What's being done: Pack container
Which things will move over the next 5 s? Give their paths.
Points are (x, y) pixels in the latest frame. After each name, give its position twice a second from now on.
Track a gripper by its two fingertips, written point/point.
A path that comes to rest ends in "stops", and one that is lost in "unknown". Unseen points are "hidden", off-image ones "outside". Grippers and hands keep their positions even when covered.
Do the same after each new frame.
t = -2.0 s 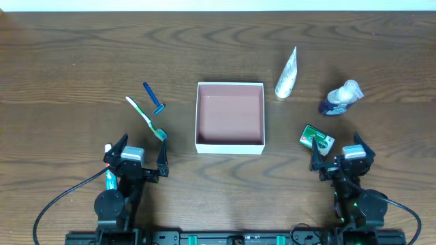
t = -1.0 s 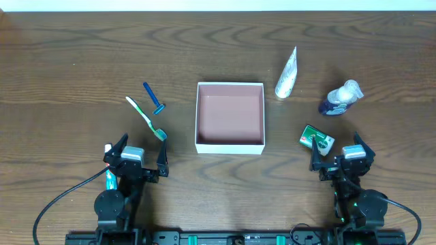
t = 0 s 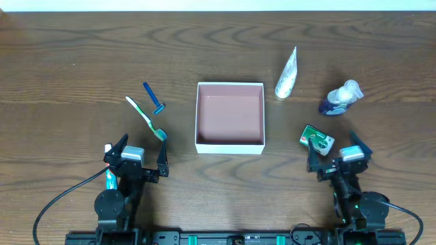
white tube: (287, 75) (287, 75) (287, 75) (287, 75) (287, 75) (287, 75) (289, 76) (285, 77) (251, 75) (220, 88) (213, 91)
robot's right gripper: (311, 139)/(349, 131) (310, 130)/(350, 114) (292, 76)/(321, 57) (272, 72)/(303, 61) (277, 68)/(311, 61) (284, 64)/(300, 61) (291, 63)/(291, 63) (303, 59)/(303, 59) (270, 59)/(270, 59) (217, 78)/(217, 78) (215, 80)/(215, 80)

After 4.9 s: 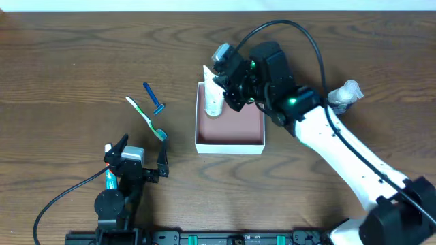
white tube: (214, 93) (211, 85) (208, 86) stops
robot's right gripper: (215, 79)/(215, 79) (211, 73)/(211, 73) (207, 76)/(207, 76) (203, 80)/(203, 80) (198, 82)/(201, 72) (194, 83)/(200, 60) (217, 55)/(237, 23) (294, 79)/(330, 70) (333, 81)/(371, 83) (337, 87)/(371, 89) (336, 83)/(365, 87)

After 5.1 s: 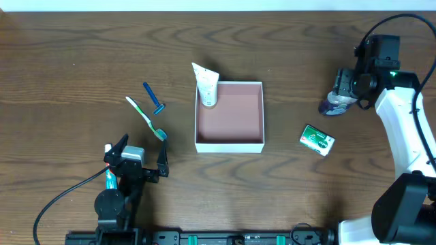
blue soap pump bottle: (340, 99) (340, 100) (340, 101) (339, 98) (336, 94) (308, 81) (278, 86) (252, 100) (239, 95) (236, 88) (231, 88)
robot's right gripper: (339, 83)/(363, 87) (347, 86)/(355, 87) (346, 86)/(354, 88) (345, 85)/(353, 86) (342, 82)/(350, 83) (322, 62)/(331, 62) (278, 67)/(287, 64) (245, 70)/(248, 69) (234, 64)/(238, 62) (228, 60)/(232, 58) (221, 61)/(225, 59)

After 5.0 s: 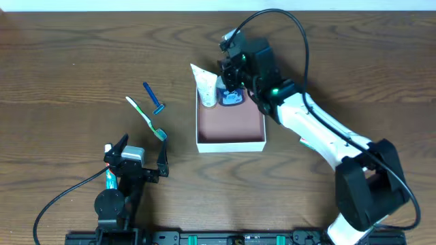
blue soap pump bottle: (231, 88) (230, 88) (232, 91) (234, 95) (234, 96) (234, 96) (234, 95) (234, 94) stops
robot's right gripper: (221, 61)/(225, 59) (219, 62)/(223, 60) (215, 64)/(228, 57) (215, 64)/(228, 57) (250, 73)/(250, 73) (255, 99)/(255, 99) (252, 112)/(252, 112) (245, 105)/(245, 105) (244, 97)/(244, 97) (239, 100)/(239, 100) (239, 98)/(239, 98)

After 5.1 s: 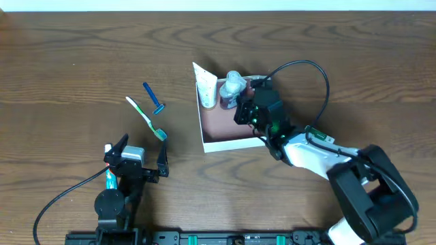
robot's right gripper: (238, 98)/(238, 98) (236, 95)/(236, 95) (234, 97)/(234, 97) (244, 107)/(244, 107) (256, 129)/(256, 129) (259, 135)/(259, 135) (257, 137)/(257, 137) (257, 135)/(257, 135) (279, 112)/(300, 109) (310, 125)/(339, 132) (296, 134)/(327, 132)

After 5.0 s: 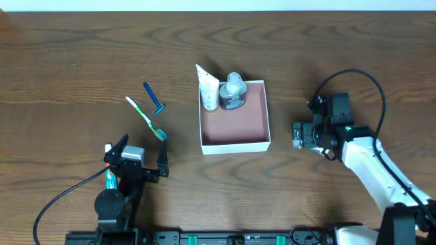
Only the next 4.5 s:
green soap box: (317, 140) (317, 140) (313, 137) (309, 130) (307, 129) (303, 127) (297, 114) (291, 101) (279, 90) (263, 90)
robot's right gripper: (296, 134)/(327, 132) (300, 149)/(328, 146) (307, 144)/(323, 142) (300, 133)/(319, 131) (290, 129)/(317, 120) (289, 135)/(310, 126) (293, 134)/(306, 131) (286, 111)/(299, 108) (271, 87)/(283, 86) (255, 89)/(268, 90)

